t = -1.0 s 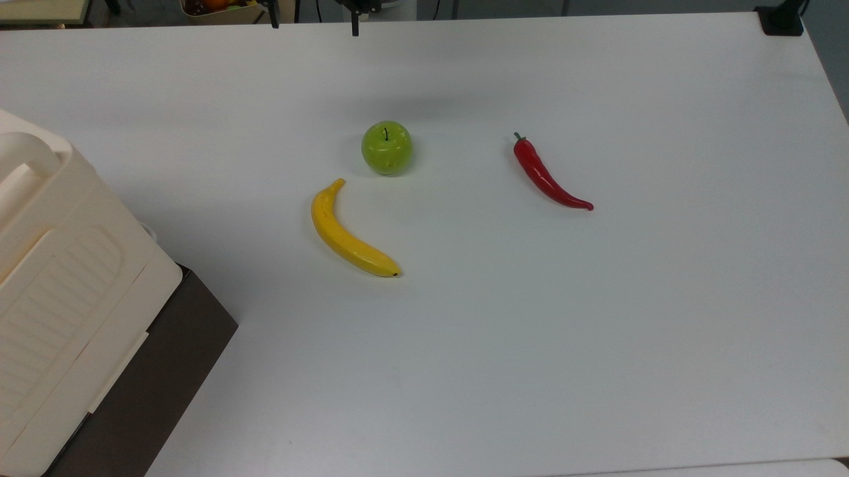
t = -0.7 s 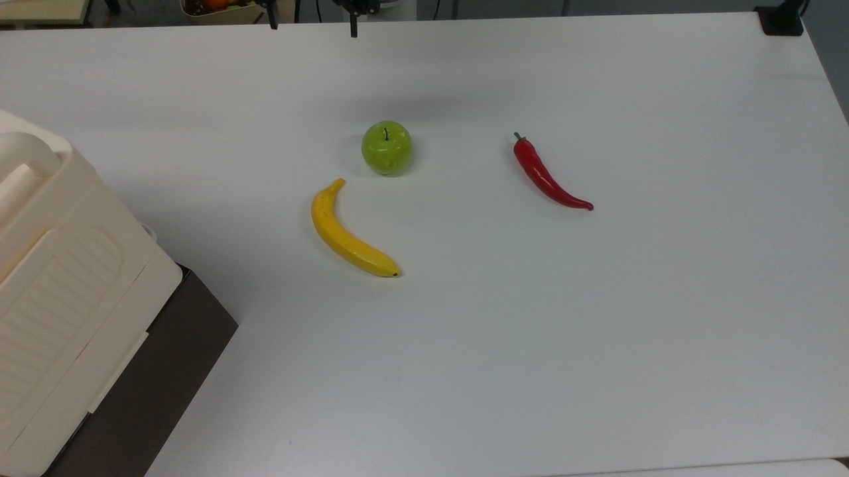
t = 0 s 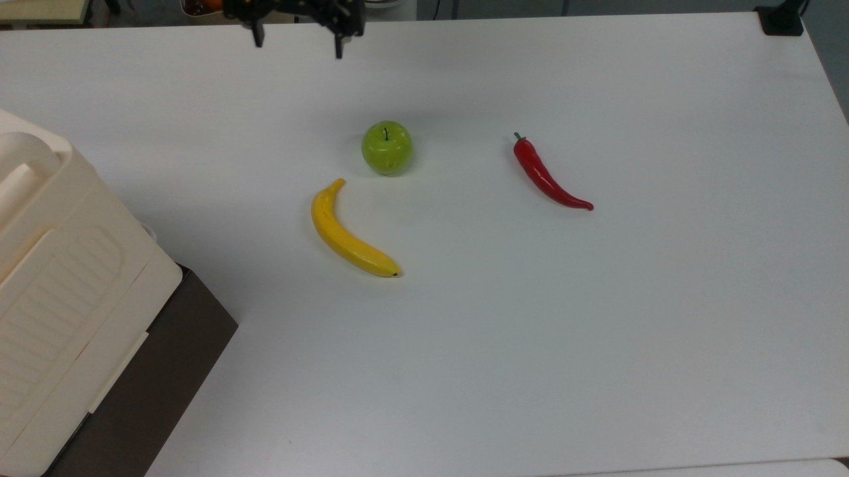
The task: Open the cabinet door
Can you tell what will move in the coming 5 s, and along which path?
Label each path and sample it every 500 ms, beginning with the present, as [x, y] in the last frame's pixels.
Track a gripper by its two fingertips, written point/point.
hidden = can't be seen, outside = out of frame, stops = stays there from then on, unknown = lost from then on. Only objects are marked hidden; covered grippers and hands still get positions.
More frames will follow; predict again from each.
cream plastic cabinet door: hidden hidden hidden hidden hidden hidden hidden [48, 163] [51, 159] [59, 143] [64, 131]
gripper: [265, 45]/[338, 56] [194, 72]/[262, 105] [116, 116]/[177, 155] [71, 156]/[134, 193] [77, 177]/[126, 204] [84, 186]/[122, 204] [89, 190]/[110, 200] [99, 192]/[110, 198] [111, 177]/[122, 182] [109, 141]/[148, 162] [79, 70]/[150, 109]

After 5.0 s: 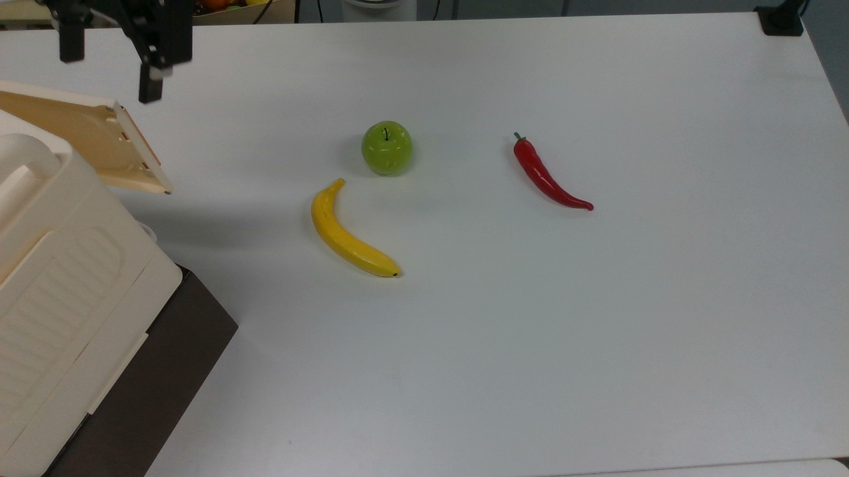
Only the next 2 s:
cream plastic cabinet door: [64, 131] [66, 125] [68, 121] [59, 72] [30, 35]
gripper: [78, 68]/[149, 107] [37, 45]/[114, 82] [52, 109]/[128, 145] [75, 87]/[155, 120] [105, 41]/[186, 67]

